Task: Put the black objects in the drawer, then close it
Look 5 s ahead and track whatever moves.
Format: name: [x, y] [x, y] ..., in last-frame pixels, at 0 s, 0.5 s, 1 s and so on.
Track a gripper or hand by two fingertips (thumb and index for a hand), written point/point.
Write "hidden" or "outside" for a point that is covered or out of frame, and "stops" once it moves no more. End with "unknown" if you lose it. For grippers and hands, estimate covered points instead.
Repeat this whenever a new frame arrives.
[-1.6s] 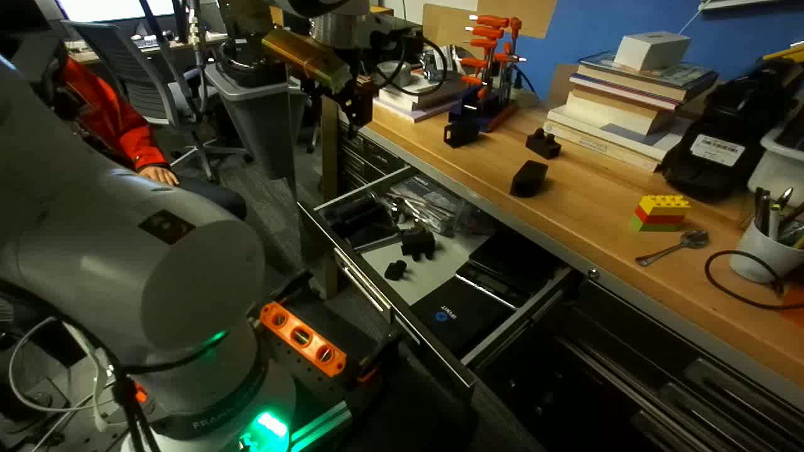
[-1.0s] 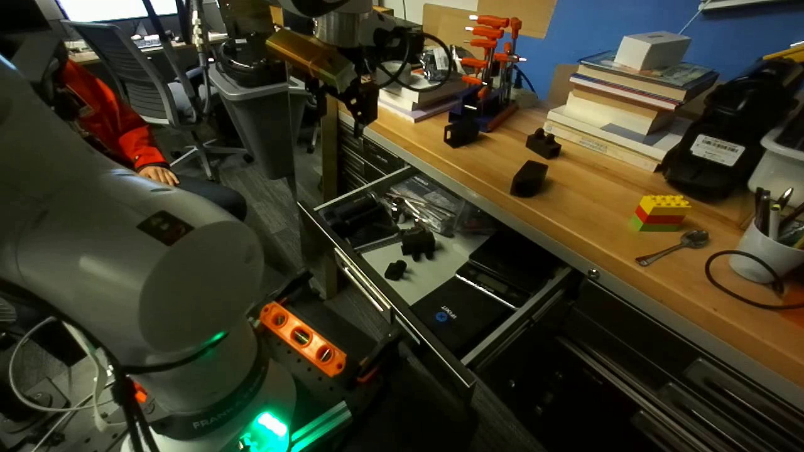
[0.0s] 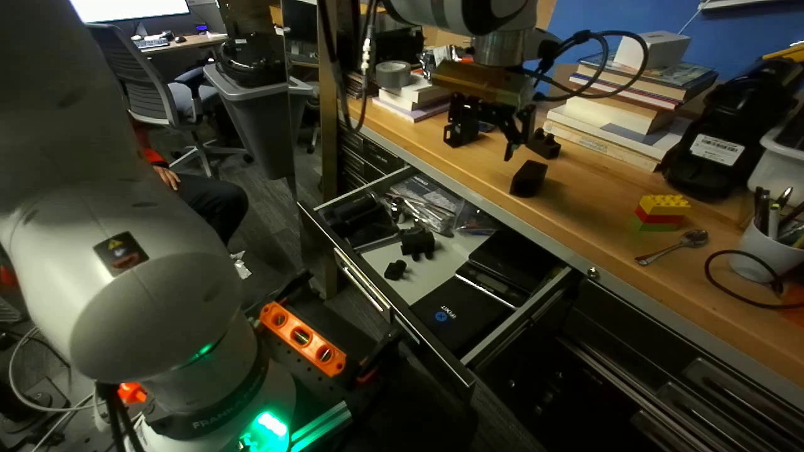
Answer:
black wedge-shaped block: [529, 178] [530, 177] [531, 175] [534, 174] [533, 173] [528, 171] [520, 172] [482, 184] [465, 220] [454, 239] [452, 243]
gripper: [508, 159]/[466, 146] [537, 172]/[497, 158] [546, 174]/[506, 160] [551, 176]/[511, 163] [549, 184]/[510, 172] [539, 185]/[518, 178] [530, 188]/[511, 179] [491, 200]/[474, 188] [471, 236]/[457, 223] [464, 259]/[450, 245] [450, 255]/[437, 241]

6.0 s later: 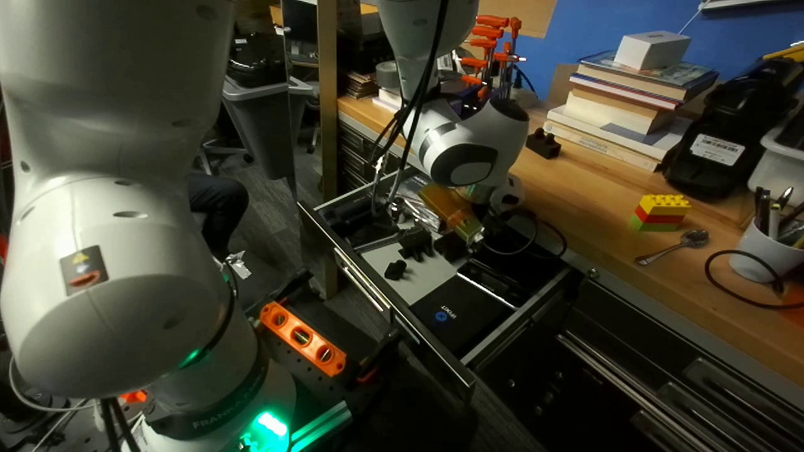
black block with knobs: [543, 144] [543, 144] [543, 144] [543, 144] [543, 144] [543, 144] [543, 144] [543, 144] [545, 144] [550, 146] [529, 159]
gripper: [464, 254]/[442, 233] [471, 213]/[444, 190] [483, 160]/[454, 140] [519, 143]/[489, 128] [537, 137]/[509, 124] [550, 138]/[521, 124] [562, 139]/[534, 126] [562, 142]/[533, 129] [563, 147]/[537, 135] [559, 143]/[545, 136] [547, 152]/[533, 145]

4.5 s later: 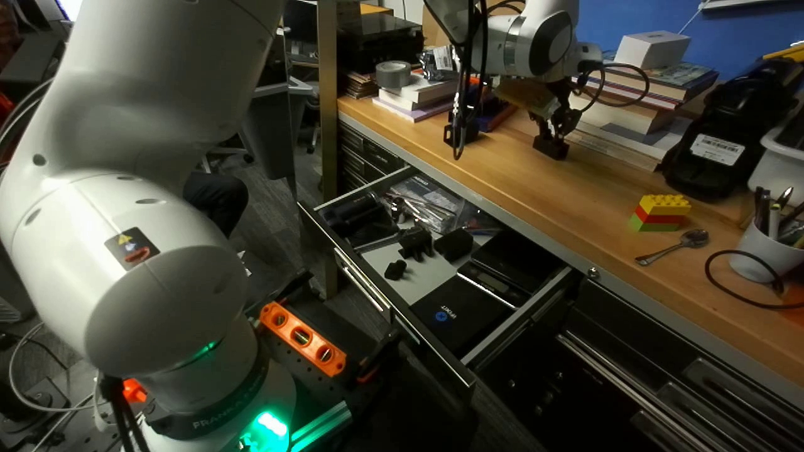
black block with knobs: [550, 146] [527, 160] [504, 175] [475, 196] [463, 220] [464, 241] [467, 247] [434, 258] [425, 268] stops
gripper: [559, 143]/[545, 137] [545, 153]/[531, 146] [514, 172]/[501, 163] [480, 195]/[470, 184] [461, 221]/[457, 208] [467, 236]/[466, 222] [470, 250]/[472, 236] [433, 256]/[437, 242] [426, 268]/[431, 254] [417, 267]/[422, 253] [425, 270]/[430, 256]

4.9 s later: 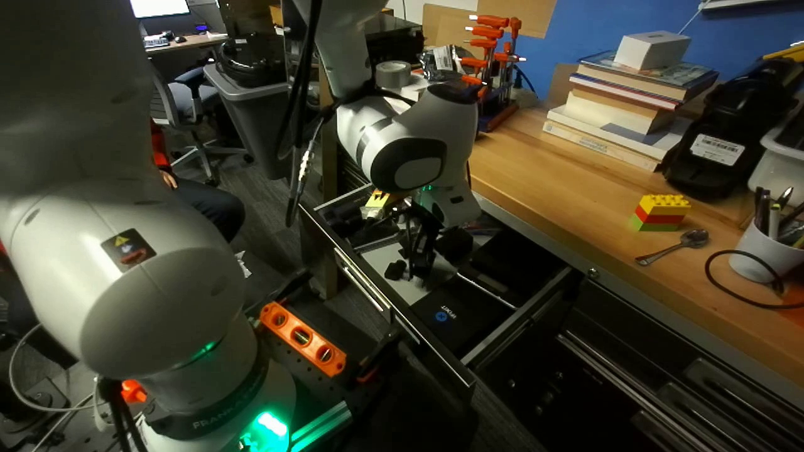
gripper: [420, 268]/[425, 254] [434, 273]/[440, 258] [446, 268]/[453, 238] [459, 212]/[455, 185] [457, 156]/[442, 131] [470, 151]/[447, 130] [472, 146]/[448, 129] [472, 138]/[447, 122] [470, 136]/[445, 121] [470, 142]/[446, 128] [471, 142]/[457, 135]

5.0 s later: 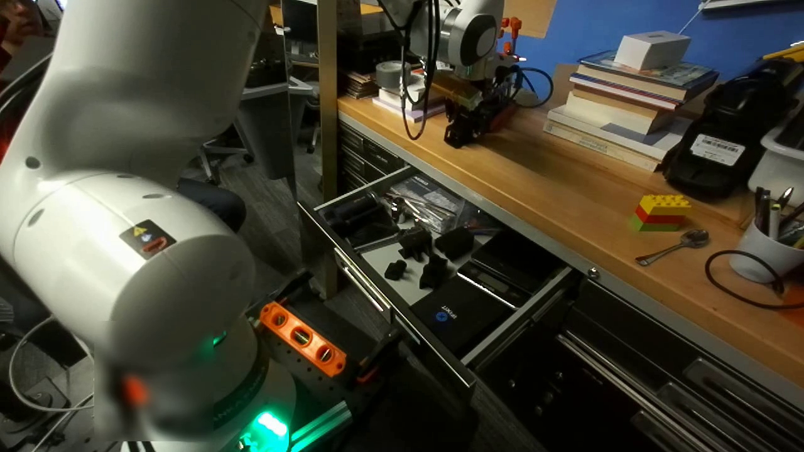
black hollow bracket: [460, 133] [465, 142] [456, 156] [432, 176] [409, 196] [398, 212] [392, 224] [383, 238] [377, 249] stops
human hand: outside [172, 178]/[176, 187] [172, 177]/[176, 187] [172, 177]/[176, 187] [172, 177]/[176, 187] [172, 177]/[176, 187] [172, 177]/[176, 187] [173, 177]/[177, 187] [175, 177]/[177, 187] [181, 171]/[182, 180] [184, 164]/[177, 174]
gripper: [471, 142]/[457, 135] [479, 150]/[467, 144] [470, 170]/[459, 162] [447, 191]/[438, 181] [422, 212]/[414, 199] [409, 230]/[400, 215] [394, 238]/[383, 222] [389, 245]/[375, 231] [388, 251]/[373, 239] [393, 252]/[373, 237] [393, 237]/[371, 213]

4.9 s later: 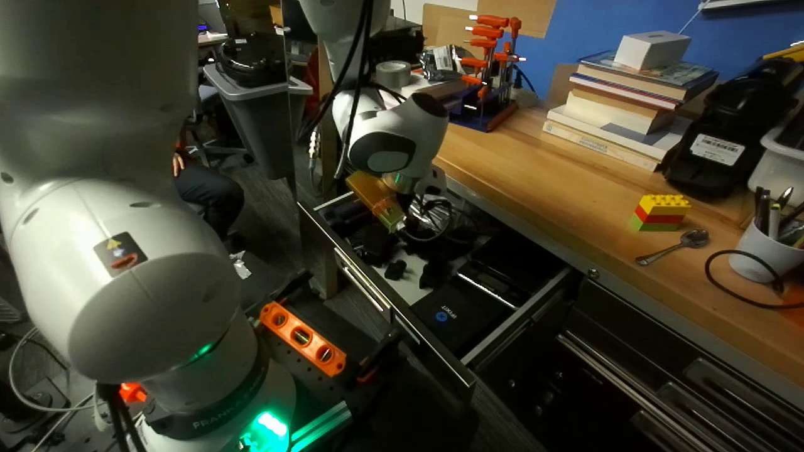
gripper: [395, 241]/[372, 217] [378, 208]/[365, 185] [395, 193]/[390, 171] [401, 189]/[408, 169] [397, 202]/[418, 187] [383, 225]/[419, 215] [364, 259]/[408, 254] [362, 272]/[404, 265] [365, 270]/[404, 262] [362, 266]/[401, 259] [356, 254]/[395, 254]

